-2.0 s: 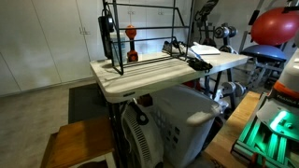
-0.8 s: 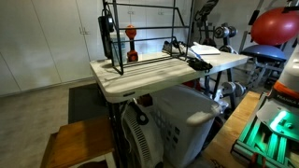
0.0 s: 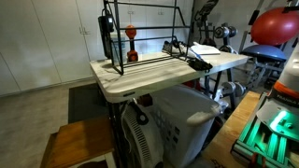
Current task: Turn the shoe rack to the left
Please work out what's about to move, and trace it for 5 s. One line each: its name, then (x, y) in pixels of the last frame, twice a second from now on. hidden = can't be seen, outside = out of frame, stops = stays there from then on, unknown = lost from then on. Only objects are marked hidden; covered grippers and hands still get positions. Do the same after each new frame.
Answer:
black metal shoe rack: (147, 29) (146, 29) (146, 29) (145, 29) (143, 29) (142, 29) (140, 29) (138, 28) (135, 28) (131, 29) (128, 29)

